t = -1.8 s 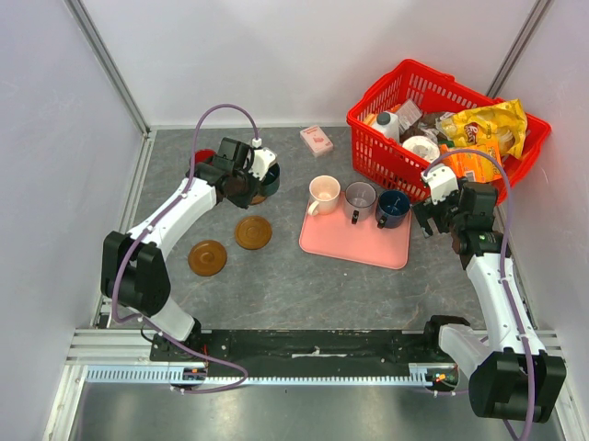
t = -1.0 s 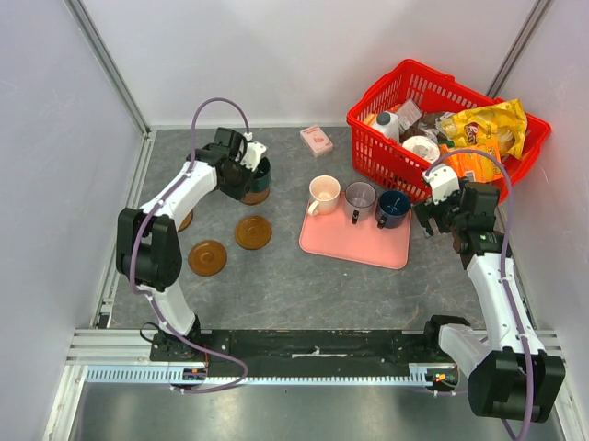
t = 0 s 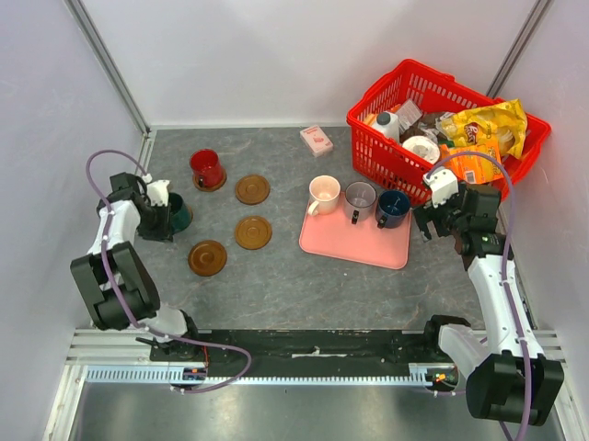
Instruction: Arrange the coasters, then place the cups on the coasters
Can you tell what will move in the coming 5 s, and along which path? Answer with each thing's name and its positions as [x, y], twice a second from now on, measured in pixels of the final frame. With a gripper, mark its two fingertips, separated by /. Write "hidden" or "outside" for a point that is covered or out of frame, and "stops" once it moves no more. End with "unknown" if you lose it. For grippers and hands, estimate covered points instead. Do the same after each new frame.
dark green mug: [176, 213] [168, 200] stops
robot's left gripper: [167, 239]/[171, 239] [164, 225]/[168, 225] [164, 229]/[168, 229] [165, 229]/[169, 229] [165, 230]/[169, 230] [165, 232]/[172, 232] [161, 236]/[179, 235] [162, 236]/[180, 235] [165, 238]/[182, 237] [166, 239]/[182, 238] [155, 224]/[173, 224]

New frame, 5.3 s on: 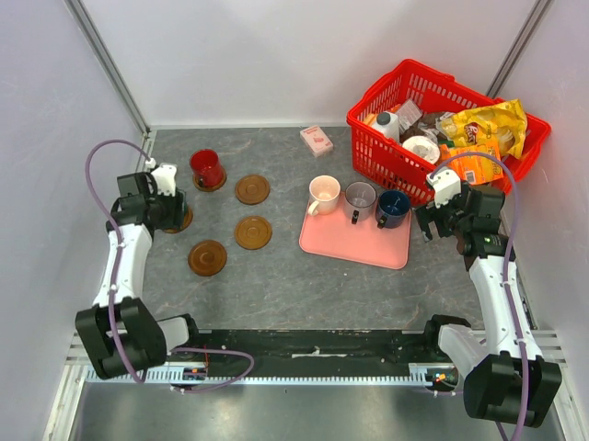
robot's left gripper: [163, 215]/[183, 219] [176, 224]/[202, 231] [154, 226]/[185, 231] [155, 210]/[176, 213] [162, 214]/[175, 216] [170, 216]/[175, 217] [171, 220]/[175, 221] [171, 229]/[176, 229] [165, 233]/[170, 234] stops

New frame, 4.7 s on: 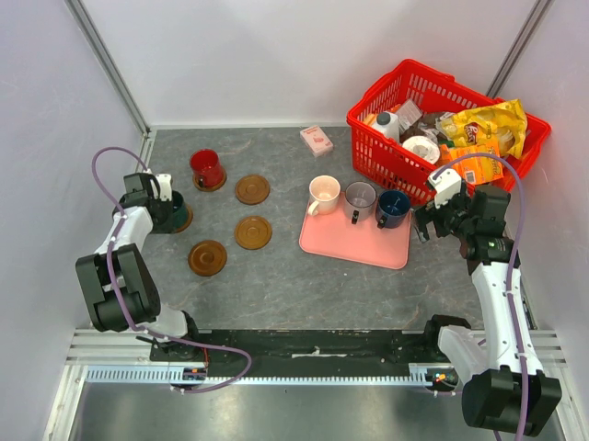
dark blue mug: [392, 209] [392, 209] [392, 209] [392, 209] [392, 209] [392, 209] [392, 209] hidden hidden hidden [381, 199]
robot's left gripper: [166, 230]/[171, 230] [166, 230]/[171, 230] [155, 229]/[179, 229] [142, 215]/[176, 216] [152, 224]/[186, 226] stops
robot's right gripper: [411, 220]/[440, 203] [411, 220]/[440, 203] [410, 221]/[438, 204] [401, 230]/[427, 213] [384, 232]/[410, 218] [374, 206]/[403, 197] [382, 207]/[412, 197] [388, 217]/[418, 206] [393, 226]/[412, 219] [401, 227]/[403, 226] [407, 209]/[411, 207]

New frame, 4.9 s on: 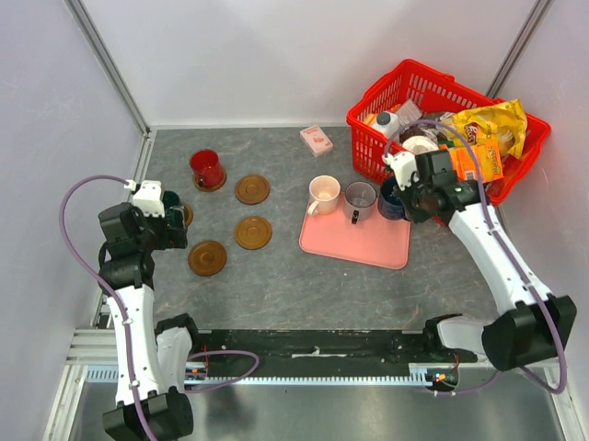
dark blue mug: [395, 199] [314, 196] [249, 178] [246, 177] [250, 180] stops
robot's left gripper: [151, 224]/[185, 226] [150, 224]/[184, 226] [147, 224]/[181, 226] [147, 225]/[181, 226] [146, 225]/[180, 226] [146, 225]/[180, 226] [146, 225]/[180, 226] [145, 224]/[180, 225] [145, 224]/[180, 225] [172, 213]/[203, 222] [257, 199]/[278, 220]
robot's right gripper: [408, 215]/[412, 212] [341, 205]/[343, 201] [266, 185]/[268, 182] [262, 184]/[263, 181] [269, 187]/[270, 184] [269, 187]/[271, 184] [268, 188]/[269, 185] [264, 191]/[271, 181] [271, 191]/[287, 167] [342, 207]/[363, 181] [383, 217]/[409, 195]

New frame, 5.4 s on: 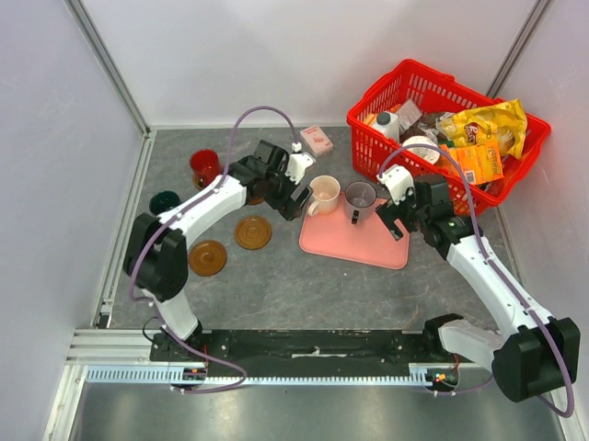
cream mug: [324, 195] [324, 195] [324, 199] [308, 203] [234, 226] [209, 241] [206, 246] stops
robot's left gripper: [281, 196]/[300, 215] [303, 198]/[321, 214] [319, 204]/[320, 205] [295, 217]/[297, 218] [210, 233]/[212, 235] [198, 259]/[200, 260] [196, 260]/[198, 261] [195, 263]/[197, 264] [194, 264]/[196, 265] [193, 263]/[195, 264] [187, 260]/[199, 267]

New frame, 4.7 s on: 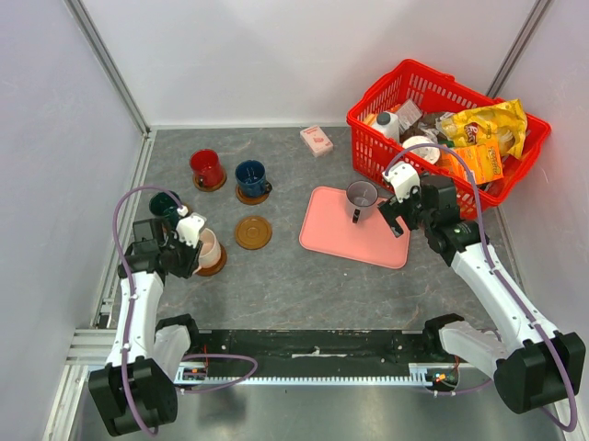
gray mug: [361, 200] [361, 200] [361, 200] [361, 200] [361, 200] [361, 200] [360, 200] [355, 200] [300, 195] [261, 202] [250, 221]
robot's left gripper: [189, 261]/[197, 265] [179, 251]/[198, 262] [172, 229]/[202, 244] [168, 225]/[201, 235] stops
robot's right gripper: [390, 217]/[418, 197] [390, 218]/[417, 198] [377, 227]/[403, 210] [355, 210]/[383, 197] [349, 209]/[377, 196] [363, 212]/[390, 198] [363, 219]/[382, 210] [366, 219]/[369, 217] [318, 203]/[320, 199] [274, 227]/[276, 224] [272, 234]/[274, 230]

